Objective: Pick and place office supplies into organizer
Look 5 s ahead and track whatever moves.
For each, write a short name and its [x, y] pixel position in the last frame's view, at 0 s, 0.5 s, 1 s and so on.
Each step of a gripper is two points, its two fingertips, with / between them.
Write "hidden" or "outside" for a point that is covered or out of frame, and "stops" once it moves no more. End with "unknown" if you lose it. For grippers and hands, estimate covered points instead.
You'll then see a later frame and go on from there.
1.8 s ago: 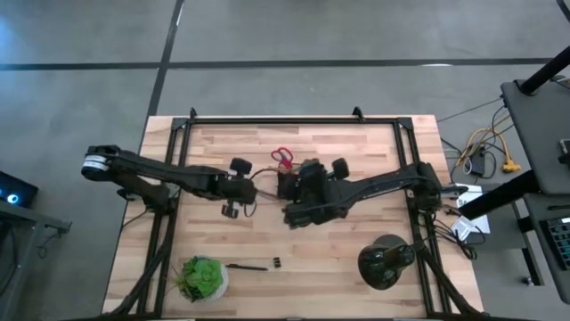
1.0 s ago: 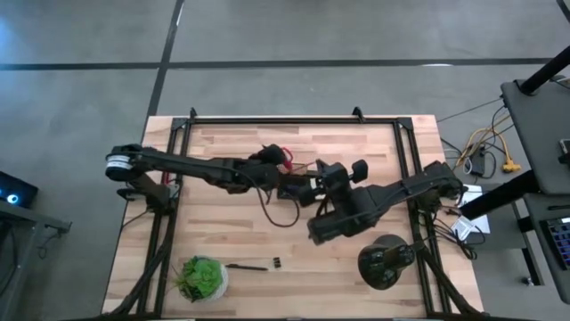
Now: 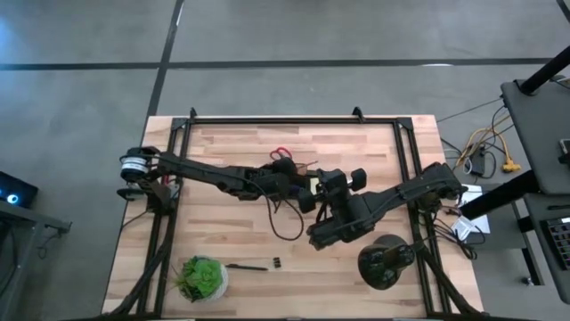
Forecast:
robot's left gripper: [283, 161]/[279, 163] [270, 156]/[264, 161] [241, 193]/[241, 204] [226, 203]/[226, 214] [223, 216]/[224, 227] stops
robot's right gripper: [319, 169]/[319, 169] [320, 176]/[320, 176] [289, 237]/[289, 237] [280, 267]/[279, 259] [280, 269]/[275, 259] [280, 269]/[274, 259] [275, 268]/[270, 258] [273, 269]/[271, 258] [274, 268]/[273, 259] [274, 264]/[274, 260] [270, 247]/[271, 243]

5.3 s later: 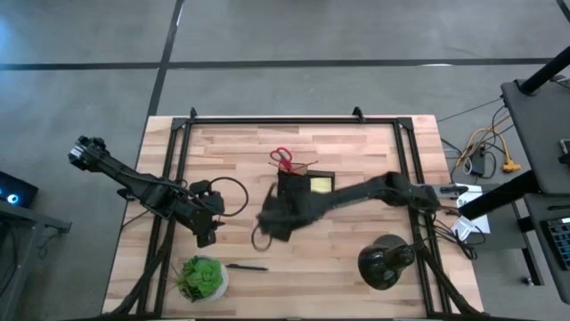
black pen: [247, 267] [247, 267] [247, 267] [247, 267] [247, 267] [247, 267] [247, 267] [247, 267] [245, 260] [243, 248] [242, 241]
robot's left gripper: [223, 213]/[224, 223] [224, 211]/[225, 221] [222, 208]/[224, 219] [223, 208]/[224, 219] [223, 209]/[224, 219] [225, 213]/[226, 223] [225, 213]/[226, 223] [225, 213]/[225, 223] [225, 213]/[225, 223] [226, 207]/[227, 217] [216, 192]/[219, 202]
robot's right gripper: [282, 208]/[283, 205] [286, 185]/[287, 182] [286, 186]/[288, 183] [285, 189]/[289, 181] [276, 242]/[275, 232] [261, 271]/[260, 260] [261, 275]/[261, 265] [264, 270]/[264, 262] [265, 262]/[265, 262] [256, 233]/[256, 233] [258, 241]/[258, 241]

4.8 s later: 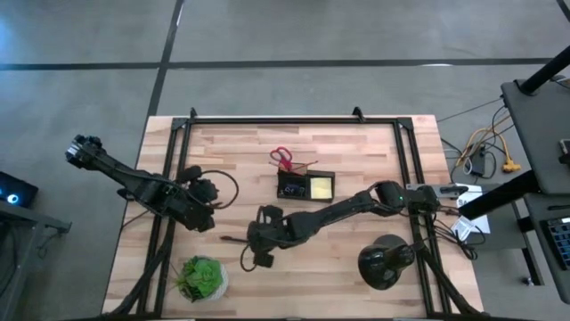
black pen: [242, 241] [242, 241] [242, 241] [241, 240] [241, 236] [240, 236] [240, 236] [239, 236] [238, 235] [240, 231] [243, 229]
robot's left gripper: [219, 192]/[222, 202] [214, 196]/[218, 205] [216, 217]/[216, 226] [216, 222]/[216, 232] [217, 229]/[216, 239] [217, 229]/[216, 239] [218, 230]/[217, 239] [219, 231]/[218, 240] [218, 231]/[218, 240] [226, 233]/[226, 242] [230, 233]/[230, 242]
robot's right gripper: [257, 236]/[257, 236] [256, 242]/[256, 241] [257, 242]/[257, 240] [256, 248]/[255, 246] [257, 242]/[257, 240] [254, 237]/[254, 236] [258, 236]/[258, 235] [258, 236]/[258, 235] [258, 233]/[258, 232] [257, 227]/[257, 225] [257, 227]/[257, 226]

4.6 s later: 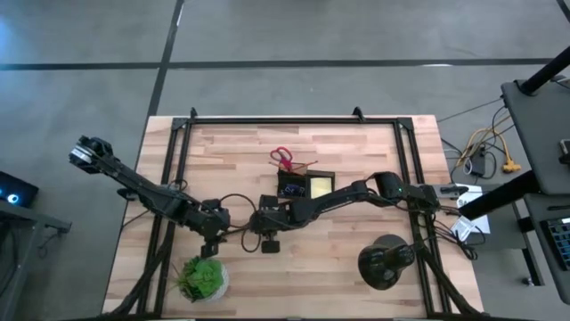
black pen: [240, 230] [244, 229] [247, 228] [249, 227] [246, 227] [242, 225] [240, 215] [244, 188] [258, 154] [278, 151] [285, 163]
robot's left gripper: [227, 233]/[227, 242] [229, 232]/[229, 241] [222, 224]/[224, 232] [235, 225]/[236, 234] [238, 227]/[239, 235] [239, 227]/[239, 227] [235, 214]/[235, 214] [235, 193]/[235, 193] [259, 144]/[259, 144] [279, 149]/[279, 149] [286, 163]/[284, 164]
robot's right gripper: [257, 227]/[257, 226] [257, 227]/[257, 226] [256, 223]/[256, 221] [265, 201]/[266, 200] [277, 193]/[278, 191] [283, 181]/[284, 180] [301, 159]/[302, 158] [322, 141]/[324, 141] [343, 144]/[345, 143] [347, 143]/[348, 143] [351, 142]/[352, 141]

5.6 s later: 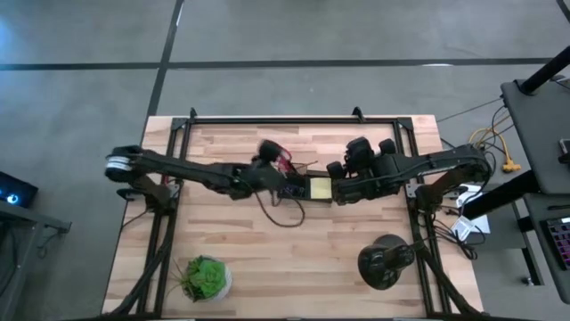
robot's left gripper: [276, 147]/[275, 148] [250, 164]/[250, 167] [211, 166]/[210, 169] [218, 175]/[217, 177] [218, 181]/[217, 183] [226, 187]/[226, 189] [227, 188]/[226, 190] [224, 182]/[224, 184] stops
robot's right gripper: [350, 146]/[351, 146] [327, 158]/[327, 157] [360, 154]/[360, 154] [363, 174]/[363, 174] [368, 184]/[368, 184] [360, 184]/[360, 183] stops

